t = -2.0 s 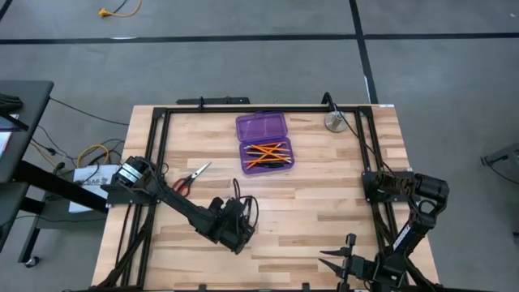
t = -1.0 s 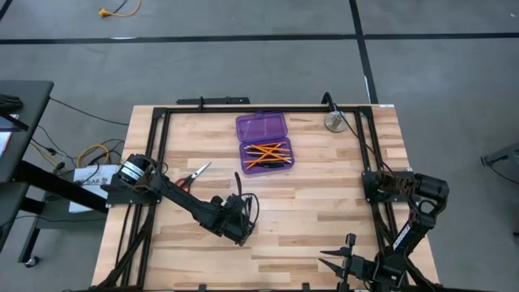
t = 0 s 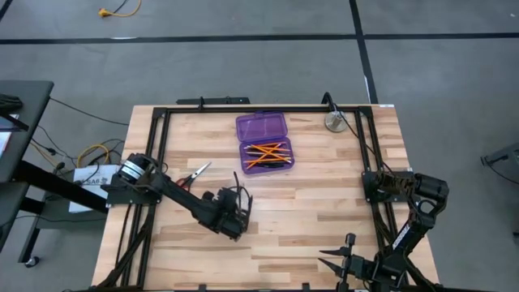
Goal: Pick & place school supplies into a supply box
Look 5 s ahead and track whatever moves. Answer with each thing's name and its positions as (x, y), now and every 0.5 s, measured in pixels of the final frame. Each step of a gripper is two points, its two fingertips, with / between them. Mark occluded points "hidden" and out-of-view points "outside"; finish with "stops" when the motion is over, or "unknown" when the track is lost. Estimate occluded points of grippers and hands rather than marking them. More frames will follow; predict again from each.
robot's left gripper: (232, 201)/(232, 201) (242, 190)/(243, 191) (260, 160)/(261, 161) (258, 152)/(259, 155) (258, 156)/(262, 162) (259, 193)/(263, 199) (251, 217)/(256, 223) (250, 220)/(255, 226) (256, 234)/(261, 239) (252, 229)/(257, 234) (246, 211)/(252, 215)
robot's right gripper: (319, 258)/(320, 252) (318, 257)/(320, 251) (315, 254)/(317, 248) (315, 255)/(316, 249) (314, 255)/(315, 249) (313, 254)/(315, 248) (313, 255)/(315, 249) (313, 255)/(314, 249) (311, 254)/(312, 248) stops

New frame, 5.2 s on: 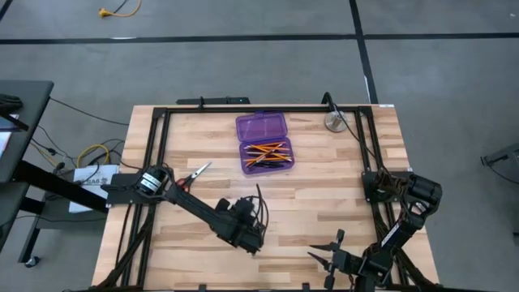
robot's left gripper: (243, 209)/(249, 213) (246, 209)/(252, 213) (246, 211)/(250, 214) (250, 212)/(251, 213) (260, 195)/(260, 196) (272, 158)/(272, 158) (268, 153)/(268, 154) (265, 155)/(267, 163) (235, 162)/(239, 170) (182, 185)/(187, 189) (180, 193)/(185, 197)

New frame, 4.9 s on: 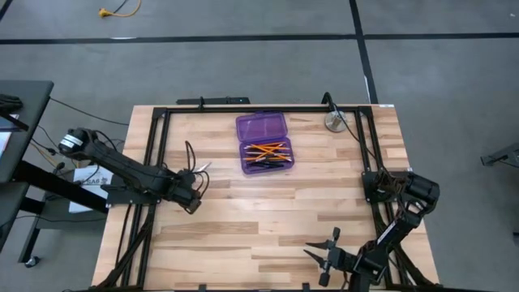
red-handled scissors: (190, 180) (190, 180) (190, 180) (190, 180) (190, 180) (190, 180) (208, 169) (226, 159) (246, 148) (267, 157) (268, 161)
robot's left gripper: (184, 194)/(188, 198) (178, 188)/(183, 192) (178, 186)/(182, 190) (180, 183)/(184, 187) (179, 185)/(184, 189) (185, 185)/(186, 185) (190, 178)/(190, 179) (207, 165)/(208, 166) (230, 159)/(231, 160) (258, 163)/(259, 164) (256, 159)/(258, 162)

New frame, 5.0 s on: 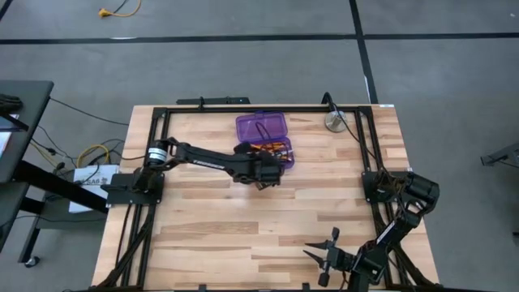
robot's left gripper: (256, 159)/(258, 162) (244, 153)/(248, 159) (232, 180)/(234, 190) (220, 187)/(220, 195) (216, 180)/(216, 186) (216, 180)/(216, 186) (213, 178)/(215, 185) (208, 180)/(209, 187) (209, 175)/(210, 181) (204, 159)/(205, 164) (202, 160)/(202, 166)
robot's right gripper: (304, 250)/(305, 244) (303, 248)/(304, 243) (296, 248)/(298, 242) (286, 259)/(286, 253) (313, 241)/(311, 235) (339, 210)/(335, 205) stops

